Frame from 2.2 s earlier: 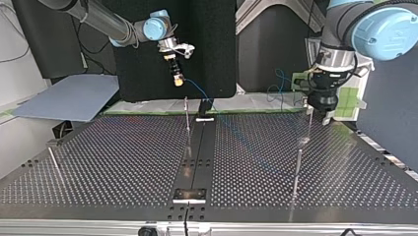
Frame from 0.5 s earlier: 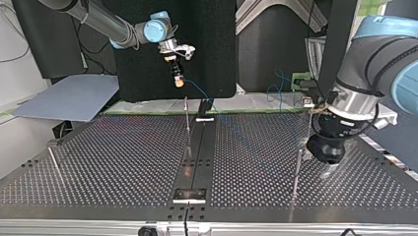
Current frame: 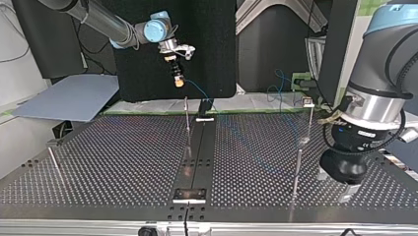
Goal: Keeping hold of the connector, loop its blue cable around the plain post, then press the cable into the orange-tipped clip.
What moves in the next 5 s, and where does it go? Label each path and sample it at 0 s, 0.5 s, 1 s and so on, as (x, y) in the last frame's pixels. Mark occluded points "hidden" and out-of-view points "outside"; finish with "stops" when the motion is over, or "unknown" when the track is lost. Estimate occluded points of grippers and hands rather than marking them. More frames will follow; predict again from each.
robot's left gripper: (336, 190) (339, 194) (326, 181) (321, 173) (319, 154) (317, 157) (304, 154) (293, 151) (303, 149) (308, 151) (309, 151)

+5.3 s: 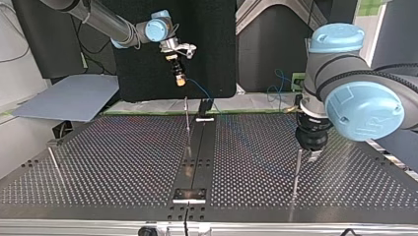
robot's left gripper: (309, 152) (291, 151) (272, 150) (252, 146) (232, 138) (258, 149) (270, 156) (260, 157) (265, 159) (260, 158) (250, 145)

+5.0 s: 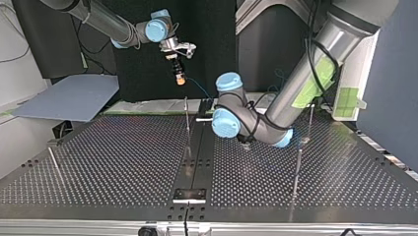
thin blue cable with connector: (256, 130) (257, 130) (260, 128) (261, 127) (262, 125) (262, 120) (259, 111) (251, 101) (242, 93) (238, 90) (234, 90)
robot's left gripper: (250, 145) (235, 128) (225, 111) (219, 105) (213, 96) (209, 97) (208, 98) (210, 99) (208, 100) (206, 98) (202, 100)
robot's right gripper: (182, 80) (182, 80) (182, 80) (182, 80) (182, 80) (181, 80) (181, 81) (180, 81) (175, 82) (170, 85) (164, 88)

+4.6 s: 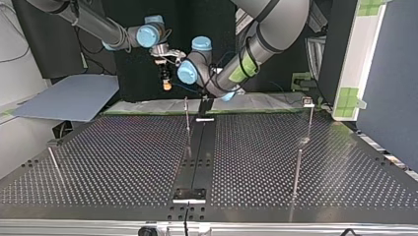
thin blue cable with connector: (237, 89) (233, 90) (231, 90) stops
robot's left gripper: (205, 98) (202, 99) (201, 106) (201, 111) (205, 107) (206, 106) (209, 107) (206, 106) (202, 103) (204, 91) (203, 88)
robot's right gripper: (169, 85) (163, 89) (158, 91) (154, 94) (153, 95) (153, 95) (153, 95) (153, 94) stops

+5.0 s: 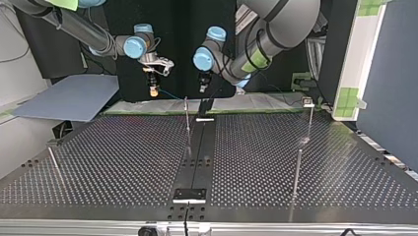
thin blue cable with connector: (229, 89) (229, 89) (230, 89) (230, 89) (231, 88) (232, 88) (234, 88) (236, 87) (239, 84) stops
robot's left gripper: (203, 88) (203, 90) (201, 88) (200, 87) (204, 89) (201, 87) (202, 82) (216, 83) (219, 85) (221, 83) (221, 93)
robot's right gripper: (155, 92) (156, 92) (156, 92) (157, 92) (158, 90) (162, 86) (170, 85) (176, 86) (182, 85) stops

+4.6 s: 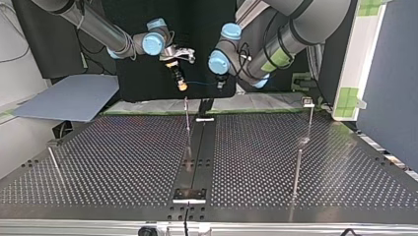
robot's left gripper: (220, 84) (223, 96) (224, 105) (225, 107) (232, 98) (234, 87) (230, 82) (220, 92) (219, 89) (222, 83) (216, 88)

